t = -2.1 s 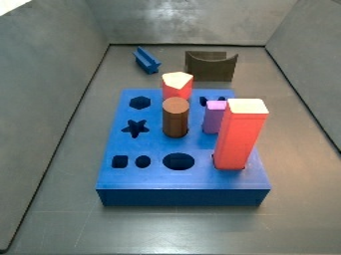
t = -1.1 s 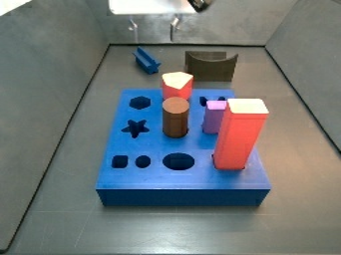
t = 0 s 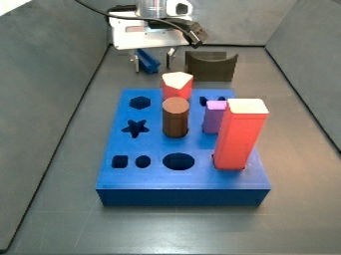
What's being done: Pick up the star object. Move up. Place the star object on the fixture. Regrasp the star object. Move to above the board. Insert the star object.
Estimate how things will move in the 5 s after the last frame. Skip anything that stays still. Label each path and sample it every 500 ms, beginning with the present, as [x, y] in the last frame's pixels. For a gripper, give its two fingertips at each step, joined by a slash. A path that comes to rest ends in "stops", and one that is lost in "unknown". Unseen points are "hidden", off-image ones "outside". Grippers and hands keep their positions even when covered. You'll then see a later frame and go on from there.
blue star peg: [147, 60] [149, 59] [151, 59] [150, 52] [151, 39] [151, 22] [150, 5] hidden hidden hidden hidden
gripper: [168, 68]/[140, 71] [161, 68]/[149, 70] [159, 69]/[146, 70] [159, 63]/[147, 64] [160, 49]/[147, 50] [160, 32]/[146, 34] [159, 11]/[144, 12] outside outside outside [217, 5]/[199, 7]

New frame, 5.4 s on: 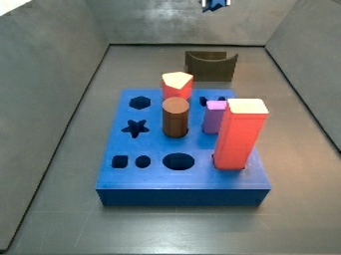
blue star peg: [215, 2] [213, 6] [212, 13] [211, 37] [211, 54] stops
gripper: [225, 7]/[209, 8] [226, 6]/[209, 7] [224, 17]/[207, 17] [221, 45]/[206, 45] [221, 58]/[207, 57] [231, 55]/[199, 54] [237, 29]/[202, 30] [243, 9]/[205, 7] [246, 2]/outside [244, 3]/outside [242, 2]/outside

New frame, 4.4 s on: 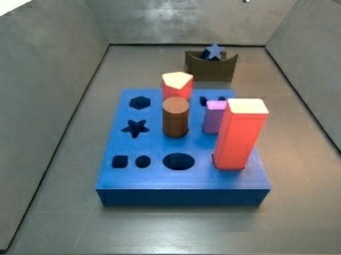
blue star peg: [212, 56] [212, 56] [212, 56] [212, 56] [212, 56] [212, 56] [212, 56] [212, 56] [212, 49] [212, 36] [215, 14]
gripper: [245, 3]/outside [242, 2]/outside outside outside outside [231, 14]/[196, 13] [227, 38]/[195, 39] [225, 56]/[194, 56] [225, 57]/[195, 57] [218, 43]/[204, 43] [223, 15]/[208, 17]

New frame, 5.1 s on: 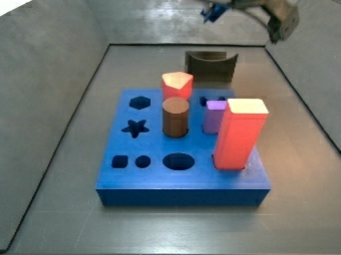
blue star peg: [216, 9] hidden hidden hidden hidden hidden hidden [147, 3] [127, 23] [118, 40] [124, 61]
gripper: [224, 10]/[209, 12] outside outside outside outside outside outside outside [145, 13]/[112, 9] [137, 29]/[106, 25] [139, 60]/[112, 53]

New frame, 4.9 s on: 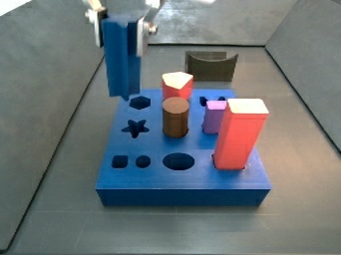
blue star peg: [122, 57] [129, 76] [132, 96] [132, 97] [132, 98] [132, 100] [131, 101] [127, 102] [130, 105] [130, 105] [130, 110]
gripper: [139, 54]/[111, 48] [146, 76]/[123, 68] [146, 96]/[126, 87] [145, 97]/[126, 87] [144, 100]/[126, 90] [145, 102]/[127, 92] [143, 102]/[126, 92] [139, 103]/[121, 93] [142, 103]/[123, 94] stops

